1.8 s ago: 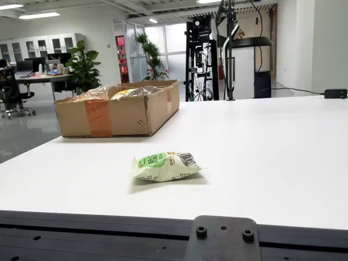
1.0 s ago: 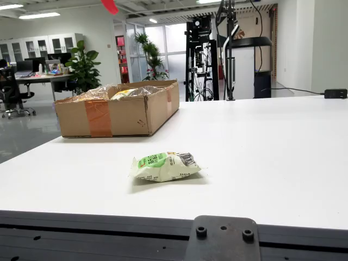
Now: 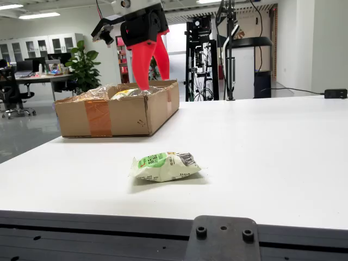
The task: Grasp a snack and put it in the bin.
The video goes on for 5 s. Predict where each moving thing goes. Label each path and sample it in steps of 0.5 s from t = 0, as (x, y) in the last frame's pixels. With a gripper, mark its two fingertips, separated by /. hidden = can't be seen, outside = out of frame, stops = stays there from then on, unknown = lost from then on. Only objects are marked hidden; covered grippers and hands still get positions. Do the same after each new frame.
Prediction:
pale green snack packet: (166, 167) (166, 167) (166, 167) (166, 167) (165, 167) (164, 167) (162, 165) (161, 152) (160, 125) (153, 96) (146, 67)
red two-finger gripper: (145, 89)/(165, 79) (146, 122)/(164, 111) (152, 140)/(168, 127) (157, 157)/(171, 141) (158, 165)/(172, 149) (159, 173)/(172, 156) (159, 175)/(170, 158) (161, 161)/(168, 146) (161, 132)/(166, 119) (154, 102)/(158, 91) (147, 72)/(151, 64)

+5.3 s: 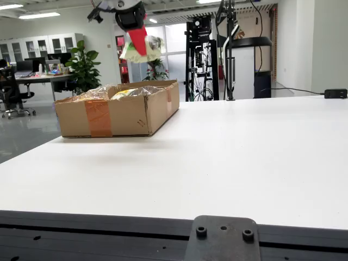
pale green snack packet: (142, 49) (133, 39) (127, 38) (128, 98) stops
red two-finger gripper: (144, 54)/(146, 47) (134, 44)/(136, 38) (127, 44)/(130, 38) (116, 51)/(122, 45) (141, 41)/(146, 36) (167, 32)/(170, 27) (185, 18)/(188, 16) (183, 10)/(186, 8) (177, 4)/(182, 3) outside outside

